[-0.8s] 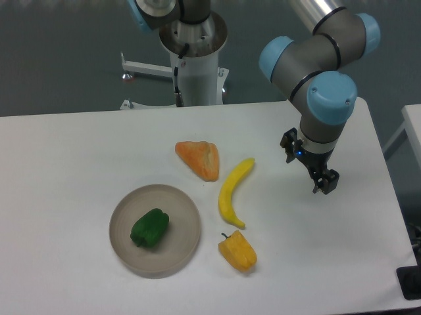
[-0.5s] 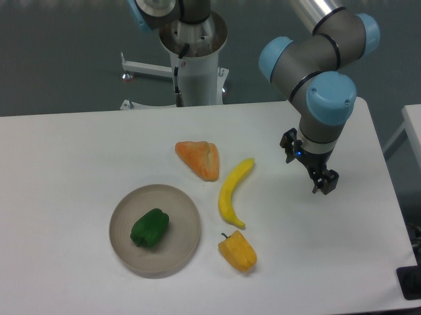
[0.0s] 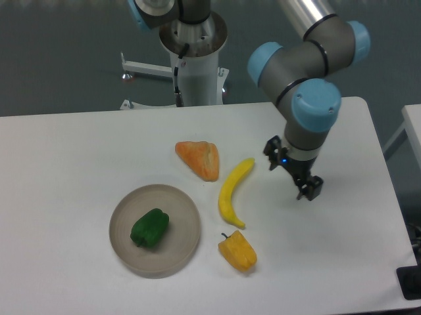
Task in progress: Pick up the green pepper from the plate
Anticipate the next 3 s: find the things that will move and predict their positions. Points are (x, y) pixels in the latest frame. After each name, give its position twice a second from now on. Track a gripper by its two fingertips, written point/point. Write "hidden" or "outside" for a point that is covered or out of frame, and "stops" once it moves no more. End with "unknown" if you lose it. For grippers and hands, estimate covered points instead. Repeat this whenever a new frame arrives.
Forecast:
green pepper: (150, 228) (150, 228) (150, 228) (150, 228) (150, 230) (186, 216) (233, 196)
gripper: (303, 194)/(277, 168) (234, 208)/(205, 185) (183, 216)/(154, 196) (174, 225)/(144, 207) (168, 240)/(141, 222) (158, 230)/(153, 227) (228, 205)/(220, 201)

